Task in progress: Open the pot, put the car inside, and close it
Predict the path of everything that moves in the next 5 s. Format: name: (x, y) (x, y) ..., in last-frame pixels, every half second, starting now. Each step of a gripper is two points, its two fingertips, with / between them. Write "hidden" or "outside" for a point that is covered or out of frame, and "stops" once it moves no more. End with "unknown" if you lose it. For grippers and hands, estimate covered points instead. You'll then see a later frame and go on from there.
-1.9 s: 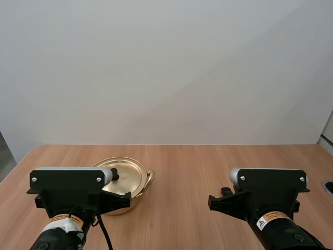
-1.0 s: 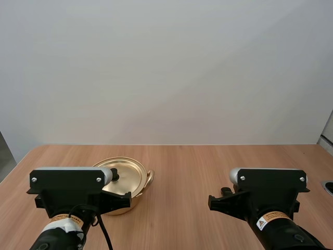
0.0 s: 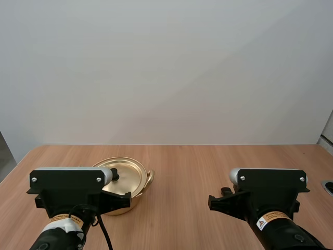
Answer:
robot's left gripper: (99, 176)/(99, 176) (99, 176)/(99, 176) (97, 169)/(97, 169) (77, 116)/(77, 116) (70, 119)/(70, 119) (94, 131)/(94, 131) (103, 129)/(103, 129) (104, 157)/(104, 157) (108, 150)/(108, 150) (94, 141)/(119, 152) (98, 159)/(122, 168)
robot's right gripper: (238, 183)/(238, 183) (238, 183)/(238, 183) (243, 170)/(243, 170) (252, 133)/(252, 133) (264, 98)/(264, 98) (250, 129)/(250, 129) (249, 135)/(249, 135) stops

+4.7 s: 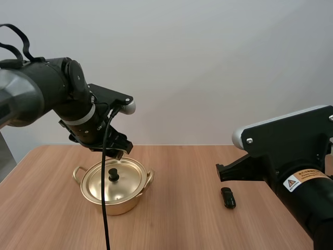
gold lid with black knob: (114, 180) (114, 180) (114, 180) (114, 180) (114, 180) (112, 179) (121, 141) (116, 81) (89, 30) (72, 8) (65, 2)
robot's left gripper: (95, 143)/(120, 153) (100, 164)/(122, 174) (102, 163)/(123, 173) (102, 167)/(123, 177) (103, 167)/(123, 176) (109, 169)/(117, 173) (113, 141)/(121, 144) (112, 67)/(124, 69) (63, 18)/(82, 20) outside outside
robot's right gripper: (249, 135)/(249, 135) (249, 135)/(249, 135) (249, 135)/(249, 135) (249, 135)/(249, 135) (249, 135)/(249, 135) (249, 135)/(249, 135) (249, 136)/(249, 136) (244, 153)/(244, 153) (238, 139)/(238, 139) (231, 166)/(231, 166) (227, 169)/(235, 166)

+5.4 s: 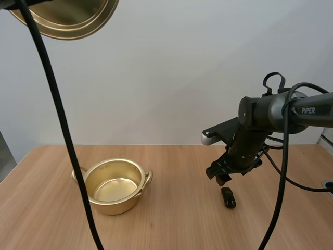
black toy car: (228, 198) (228, 198) (228, 198) (229, 198) (232, 189) (213, 154) (172, 148) (134, 170) (119, 183) (116, 190) (114, 190)
robot's right gripper: (219, 179)/(240, 169) (216, 187)/(237, 178) (215, 194)/(236, 185) (215, 194)/(233, 186) (219, 190)/(229, 186) (212, 139)/(221, 133) (152, 127)/(161, 120) (108, 159)/(116, 150) (113, 183)/(119, 173) (98, 190)/(103, 180) (104, 195)/(109, 185)

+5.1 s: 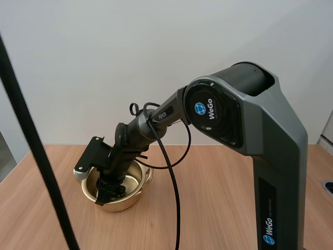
gold lid with black knob: hidden hidden hidden hidden (79, 27) (98, 78) (104, 107) (115, 144) (124, 164) (119, 167) (117, 169)
robot's left gripper: outside outside outside outside outside (90, 66)/(102, 68) (99, 103)/(108, 105) (106, 133)/(115, 135) (120, 155)/(128, 157) (112, 156)/(120, 158) (114, 156)/(122, 158)
robot's right gripper: (104, 195)/(109, 185) (103, 191)/(111, 175) (99, 157)/(109, 142) (110, 138)/(121, 125) (203, 96)/(203, 96) (261, 87)/(261, 87) (260, 98)/(260, 98) (256, 98)/(256, 98) (256, 102)/(256, 102) (251, 101)/(251, 101) (247, 101)/(247, 101)

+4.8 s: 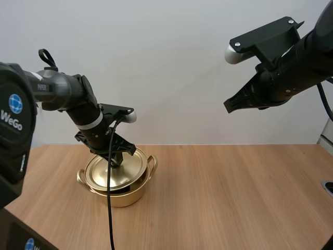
robot's left gripper: (112, 159)/(120, 161) (116, 157)/(124, 158) (116, 160)/(124, 162) (115, 164)/(124, 166) (114, 163)/(125, 166) (110, 157)/(132, 161) (82, 84)/(110, 90) outside outside (55, 49)/(55, 49) (84, 121)/(84, 121)
robot's right gripper: (248, 100)/(248, 100) (246, 102)/(246, 102) (245, 102)/(245, 102) (245, 102)/(245, 102) (245, 102)/(245, 102) (245, 104)/(245, 104) (245, 101)/(245, 101) (245, 90)/(245, 90) (249, 79)/(249, 79) (250, 73)/(250, 73) (248, 64)/(248, 64)

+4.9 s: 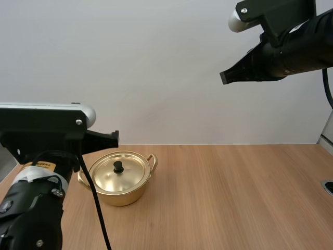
robot's left gripper: (70, 91)/(70, 91) (94, 145)/(94, 145) (93, 148)/(93, 148) (96, 163)/(96, 163) (99, 170)/(99, 170) (106, 175)/(106, 175) stops
robot's right gripper: (244, 70)/(244, 70) (252, 59)/(252, 59) (251, 61)/(251, 61) (249, 65)/(249, 65) (248, 68)/(248, 68) (224, 115)/(224, 115) (211, 147)/(211, 147) (221, 131)/(221, 131) (227, 144)/(227, 144) (236, 166)/(236, 166) (237, 183)/(237, 183)

